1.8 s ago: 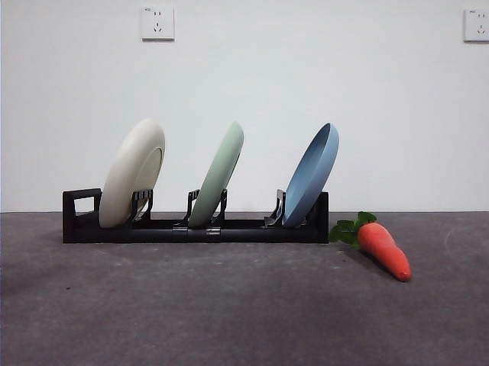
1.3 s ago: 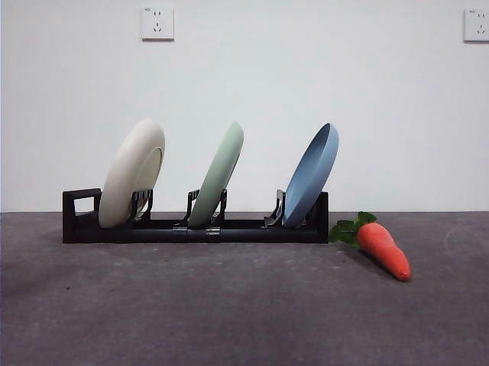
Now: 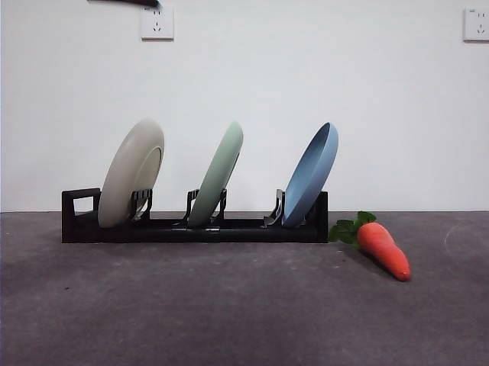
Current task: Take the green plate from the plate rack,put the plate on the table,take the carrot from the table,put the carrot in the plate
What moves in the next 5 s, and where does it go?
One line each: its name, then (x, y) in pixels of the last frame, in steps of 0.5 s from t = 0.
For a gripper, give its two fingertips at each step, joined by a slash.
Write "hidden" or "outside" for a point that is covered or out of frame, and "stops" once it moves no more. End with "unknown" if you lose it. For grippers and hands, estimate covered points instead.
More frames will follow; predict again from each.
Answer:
green plate: (216, 174) (216, 174) (216, 174) (216, 173) (216, 102) (213, 89) (226, 212) (239, 261) (243, 268) stops
left gripper: (159, 5)/(206, 0) (203, 140)/(251, 131) (214, 160)/(245, 158) (225, 155)/(236, 156) (222, 75)/(232, 75) outside (248, 223)/(255, 213) (266, 274)/(275, 264) (278, 268)/(288, 266) outside outside
right gripper: outside outside outside outside outside outside outside outside (398, 102)/(464, 142) (356, 216)/(418, 225) (361, 249)/(401, 245)

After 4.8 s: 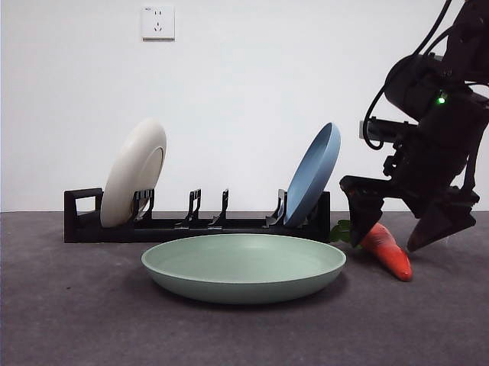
orange carrot with green leaves: (375, 244) (357, 222) (287, 155) (225, 249) stops
right gripper: (354, 246)/(409, 250) (342, 228)/(373, 219) (270, 161)/(305, 154) (211, 258)/(246, 249) (212, 158)/(281, 181) (313, 28)/(390, 91) outside outside outside outside outside

